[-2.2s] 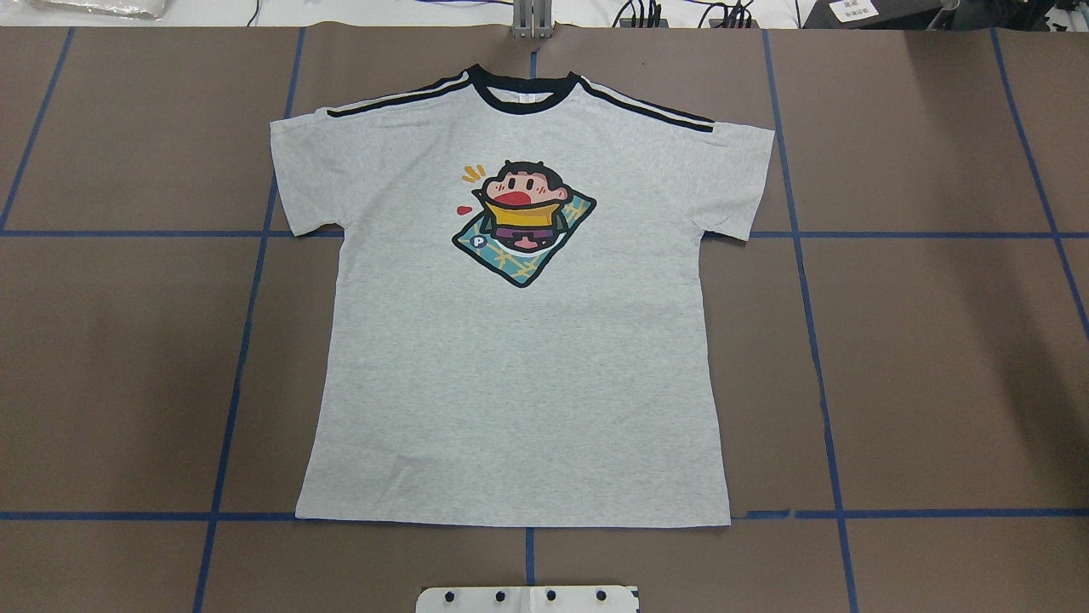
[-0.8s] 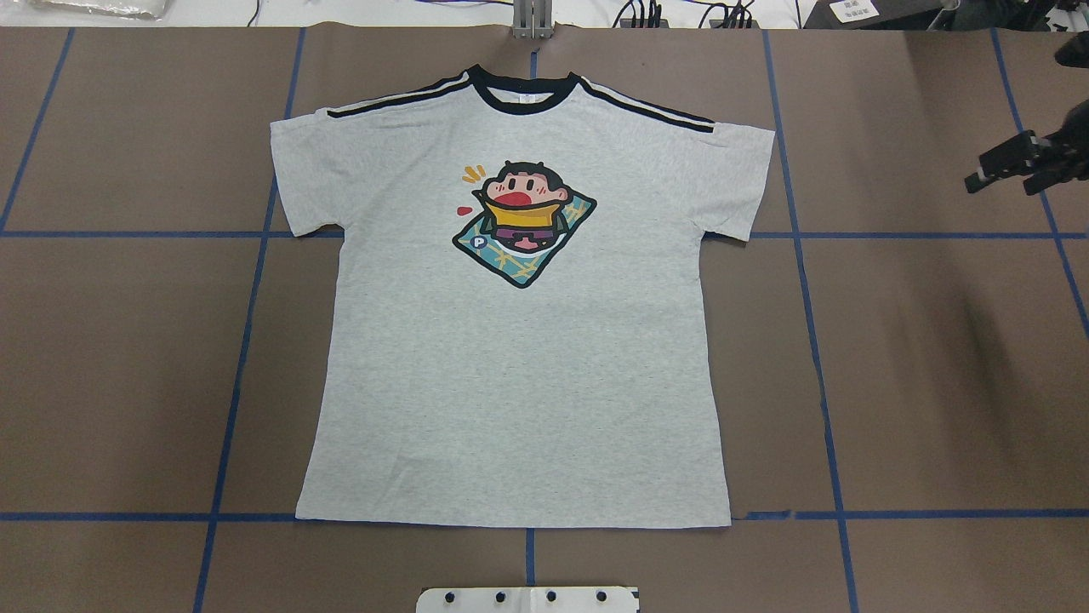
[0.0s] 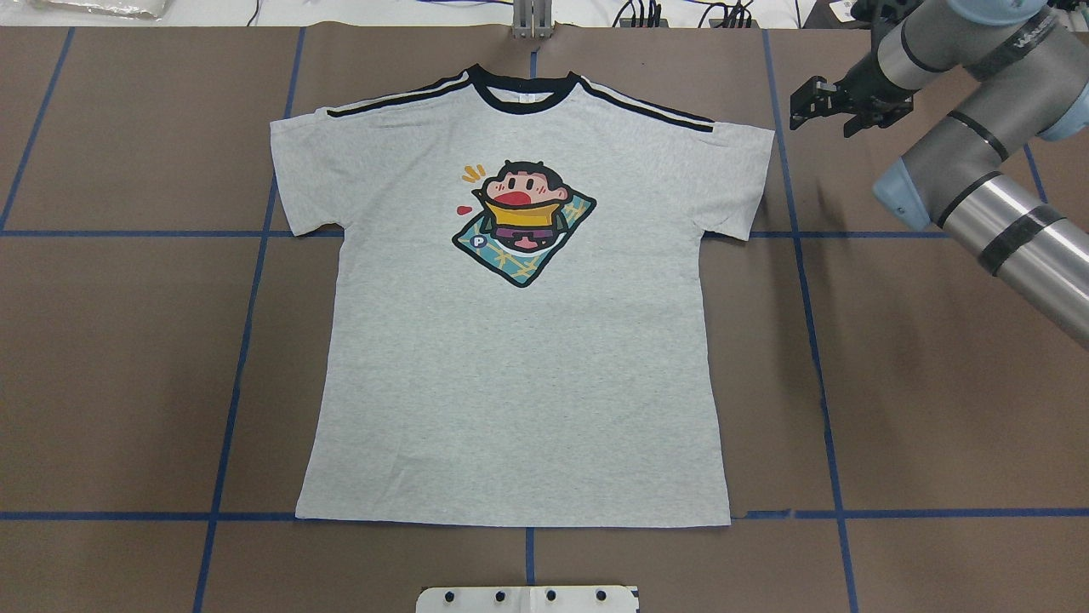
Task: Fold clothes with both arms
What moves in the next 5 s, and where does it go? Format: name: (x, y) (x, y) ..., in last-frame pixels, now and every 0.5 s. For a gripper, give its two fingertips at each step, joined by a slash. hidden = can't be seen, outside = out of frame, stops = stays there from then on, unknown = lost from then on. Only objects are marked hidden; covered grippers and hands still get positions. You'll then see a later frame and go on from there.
robot's left gripper: outside outside outside outside outside outside outside outside outside outside (80, 153)/(139, 148)
robot's right gripper: (791, 125)/(841, 132) (758, 108)/(803, 123) (742, 114)/(780, 126) (747, 122)/(777, 132) (760, 128)/(762, 129) (745, 120)/(745, 120) (680, 127)/(681, 127) (639, 103)/(639, 103) (623, 102)/(624, 103) (592, 87)/(624, 107) (613, 103)/(667, 136)

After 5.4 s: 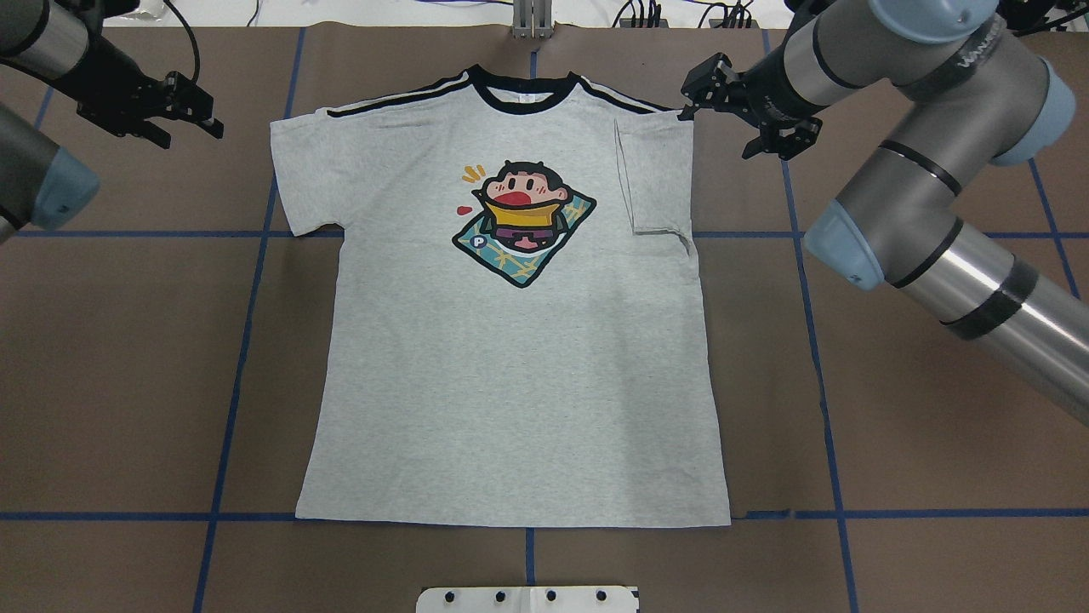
robot's left gripper: (171, 145)/(221, 135) (226, 125)/(267, 113) (261, 136)/(294, 128) (268, 142)/(297, 136) (283, 129)/(286, 128) (314, 97)/(314, 97) (380, 98)/(380, 98) (397, 106)/(406, 104) (391, 101)/(438, 87) (374, 136)/(421, 119) (325, 182)/(377, 163)
robot's right gripper: (686, 115)/(741, 151) (724, 131)/(780, 168) (731, 135)/(787, 171) (732, 134)/(788, 171) (732, 133)/(788, 170) (732, 133)/(788, 169) (733, 133)/(789, 170) (735, 135)/(791, 171) (731, 132)/(787, 169) (698, 164)/(751, 207) (663, 291)/(721, 335)

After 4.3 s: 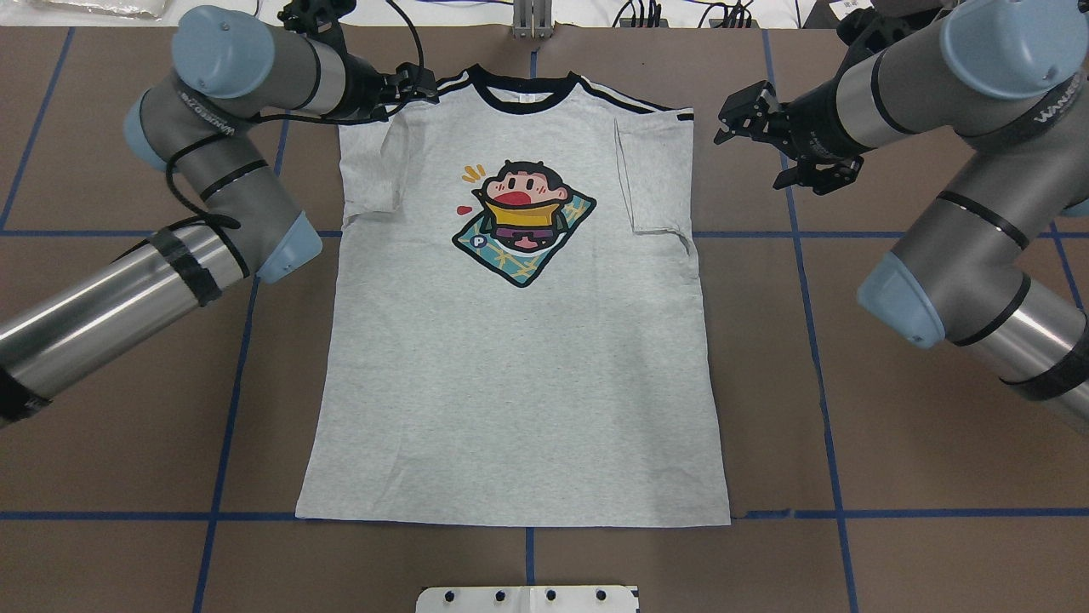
robot's left gripper: (388, 117)/(434, 100) (346, 168)/(395, 150) (314, 189)/(366, 171) (309, 195)/(361, 176) (307, 212)/(358, 195) (308, 212)/(359, 195) (308, 211)/(360, 194) (309, 211)/(361, 192) (310, 265)/(360, 234) (295, 415)/(349, 380) (298, 486)/(354, 451)
robot's right gripper: (717, 142)/(771, 183) (666, 240)/(723, 283) (683, 350)/(739, 398) (690, 410)/(741, 461) (691, 448)/(738, 496) (693, 481)/(738, 527) (700, 494)/(736, 532) (712, 512)/(716, 516) (704, 520)/(705, 522) stops

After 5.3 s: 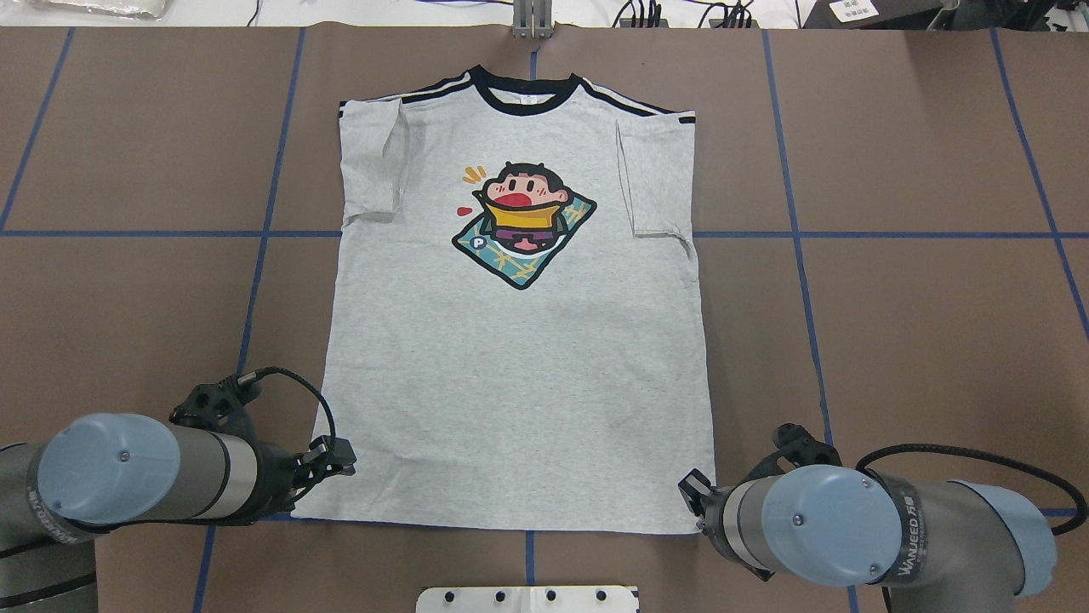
grey printed T-shirt: (516, 306) (516, 306) (516, 306) (516, 306) (516, 306) (520, 313) (527, 326) (534, 338) (541, 347) (538, 331) (536, 297)
robot's left gripper: (296, 500)/(352, 468) (292, 506)/(342, 477) (291, 508)/(337, 482) (289, 510)/(333, 487) (287, 516)/(333, 491) (304, 513)/(321, 504) (320, 514)/(322, 513) (342, 525)/(344, 524) (359, 537)/(361, 536) (362, 473)/(364, 472) (361, 340)/(362, 339)
robot's right gripper: (704, 523)/(706, 524) (703, 522)/(704, 524) (701, 522)/(703, 524) (701, 522)/(703, 523) (701, 521)/(703, 523) (701, 521)/(703, 522) (707, 519)/(709, 520) (730, 554)/(732, 556) (744, 566)/(745, 567) (730, 466)/(731, 467) (718, 313)/(720, 314)

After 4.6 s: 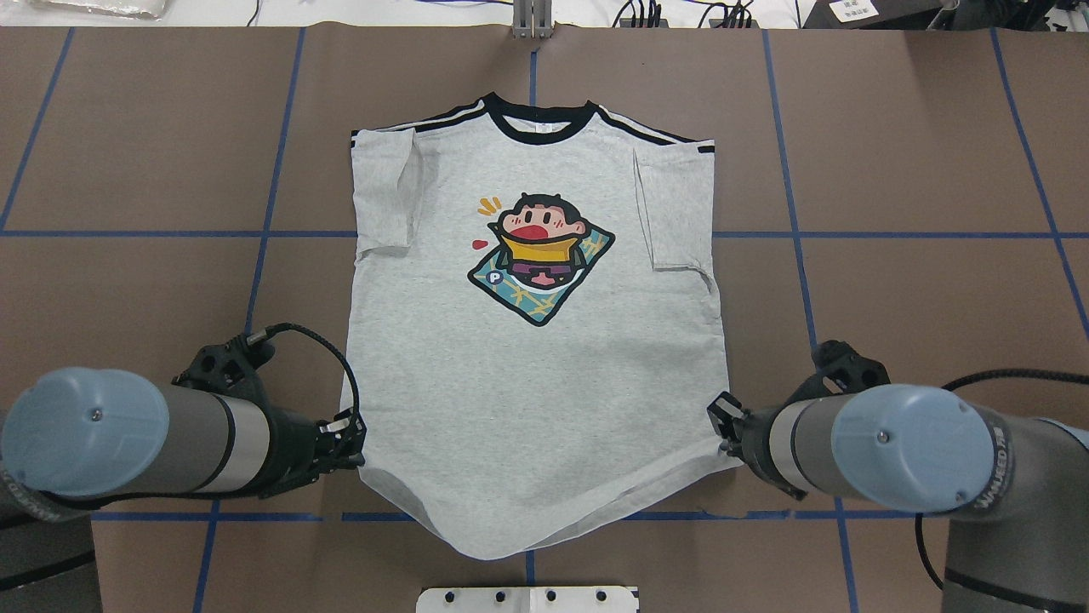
grey printed T-shirt: (538, 329) (536, 291) (534, 253) (532, 221) (531, 212) stops
robot's left gripper: (359, 456)/(361, 455) (365, 312)/(367, 311) (345, 210)/(347, 210) (347, 160)/(349, 159) (357, 138)/(358, 138) (352, 140)/(356, 138) (337, 112)/(349, 106) stops
robot's right gripper: (726, 441)/(727, 443) (721, 287)/(723, 288) (732, 183)/(734, 184) (709, 138)/(711, 139) (700, 130)/(702, 131) (701, 129)/(702, 130) (688, 102)/(722, 129) (690, 187)/(735, 229) (689, 251)/(730, 295) (683, 272)/(717, 309) (693, 292)/(700, 299)

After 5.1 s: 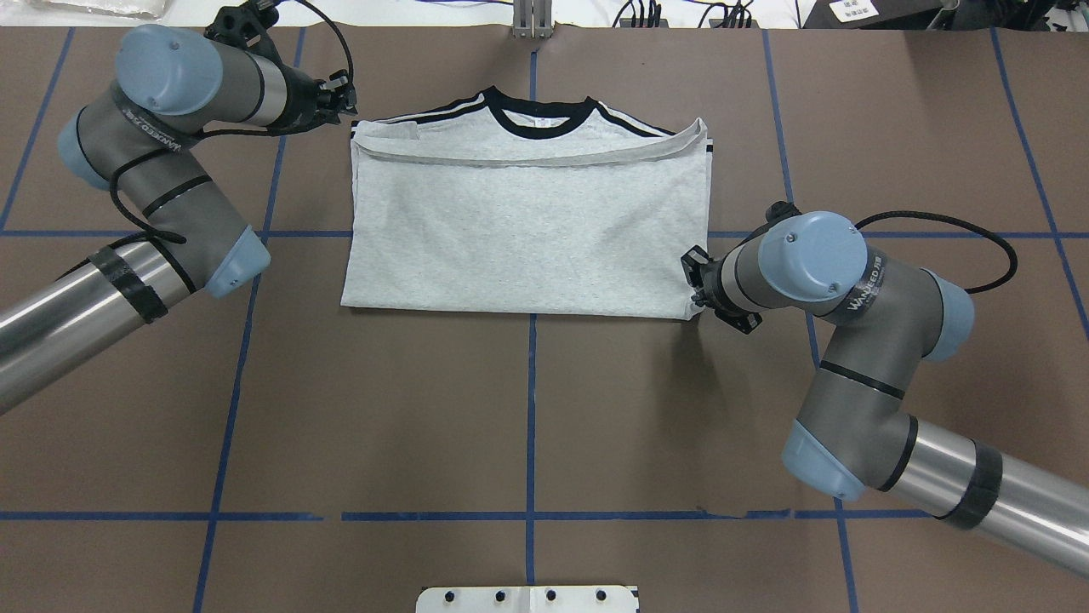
grey printed T-shirt: (529, 209) (559, 256) (593, 356) (615, 427) (619, 436) (619, 438) (619, 437) (619, 436) (598, 423) (554, 375) (524, 330)
robot's left gripper: (339, 119)/(354, 111) (359, 133)/(375, 125) (378, 174)/(393, 161) (388, 228)/(407, 212) (368, 308)/(398, 287) (382, 381)/(414, 361) (386, 392)/(417, 374) (396, 383)/(412, 374) (388, 345)/(389, 344) (374, 243)/(375, 242) (400, 138)/(401, 137)
robot's right gripper: (699, 298)/(700, 299) (719, 355)/(720, 356) (724, 513)/(725, 514) outside (701, 495)/(757, 546) (687, 350)/(737, 407) (686, 342)/(736, 398) (685, 343)/(735, 399) (680, 345)/(731, 400) (678, 340)/(728, 396) (675, 332)/(724, 387)

